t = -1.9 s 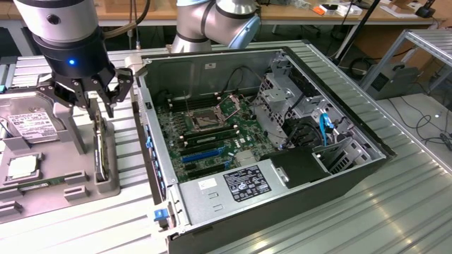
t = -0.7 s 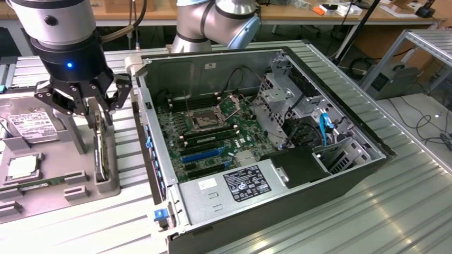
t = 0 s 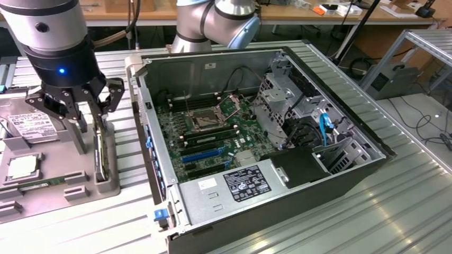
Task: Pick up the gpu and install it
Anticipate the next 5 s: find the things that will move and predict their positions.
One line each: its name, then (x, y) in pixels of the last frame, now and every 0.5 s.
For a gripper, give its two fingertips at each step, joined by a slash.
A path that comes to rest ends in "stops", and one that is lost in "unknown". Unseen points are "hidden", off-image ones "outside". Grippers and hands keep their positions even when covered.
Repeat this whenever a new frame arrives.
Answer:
gripper: (101, 126)/(85, 128) (102, 129)/(87, 132) (103, 131)/(87, 134) (103, 133)/(88, 135) (104, 135)/(89, 137) (105, 137)/(90, 140) (106, 139)/(91, 142) (106, 142)/(92, 144) stops

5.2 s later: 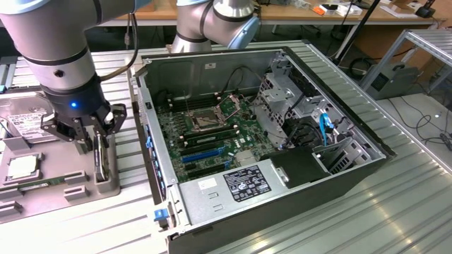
gripper: (106, 144)/(91, 147) (105, 144)/(91, 147) (106, 145)/(91, 148) (106, 145)/(92, 148) (104, 145)/(93, 147) (104, 145)/(94, 147) (104, 145)/(94, 147) (103, 144)/(94, 145) (102, 141)/(93, 143) (101, 139)/(92, 141) (100, 136)/(91, 137)

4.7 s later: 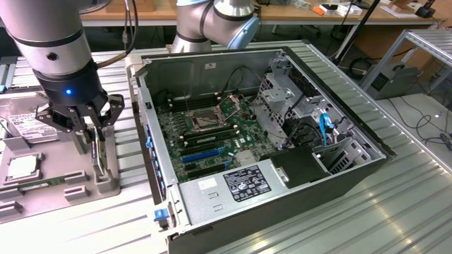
graphics card: (97, 143) (96, 141) (95, 138) (93, 135) (92, 132) (90, 128) (88, 125) (87, 121) (85, 117) (84, 113) (83, 108)
gripper: (101, 138)/(91, 139) (100, 134)/(90, 136) (98, 130)/(88, 132) (97, 126)/(87, 128) (96, 122)/(85, 124) (95, 119)/(84, 121) (93, 114)/(82, 116) (91, 109)/(80, 111) (90, 105)/(78, 106) (88, 100)/(77, 102) (86, 95)/(75, 97)

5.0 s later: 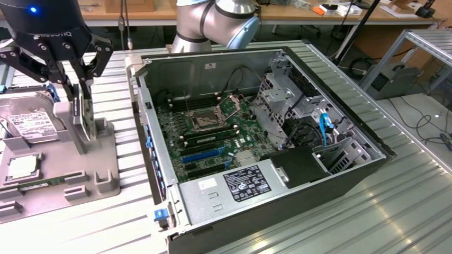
graphics card: (83, 108) (81, 104) (79, 100) (78, 98) (77, 95) (75, 92) (73, 88) (71, 83) (70, 78) (69, 73) (73, 73)
gripper: (86, 95)/(75, 97) (85, 90)/(73, 92) (83, 87)/(71, 88) (82, 83)/(70, 84) (81, 79)/(68, 80) (80, 76)/(67, 77) (79, 72)/(65, 73) (77, 66)/(63, 67) (74, 60)/(60, 61) stops

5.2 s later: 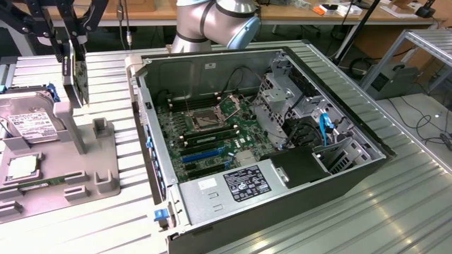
graphics card: (74, 73) (80, 72) (87, 71) (94, 70) (102, 69) (110, 68) (119, 67) (126, 66) (134, 66) (142, 65) (148, 65)
gripper: (78, 56)/(64, 57) (86, 56)/(72, 57) (92, 55)/(79, 56) (100, 55)/(87, 56) (105, 55)/(92, 56) (113, 54)/(101, 55) (121, 54)/(109, 55) (127, 53)/(115, 54) (135, 53)/(124, 54) (144, 52)/(132, 53) (150, 52)/(139, 53)

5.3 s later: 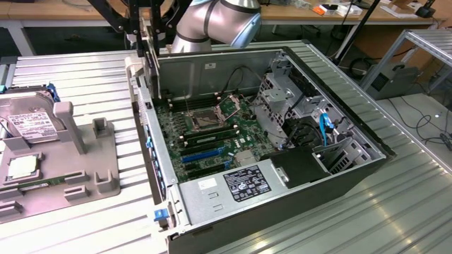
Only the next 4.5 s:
graphics card: (151, 64) (159, 64) (165, 63) (172, 63) (180, 62) (190, 61) (199, 61) (213, 63) (229, 65) (246, 68)
gripper: (154, 52)/(143, 52) (161, 51)/(150, 52) (169, 51)/(158, 51) (174, 50)/(163, 51) (182, 50)/(171, 51) (191, 49)/(181, 50) (200, 49)/(191, 49) (212, 52)/(202, 53) (230, 54)/(221, 55) (246, 58)/(238, 59)

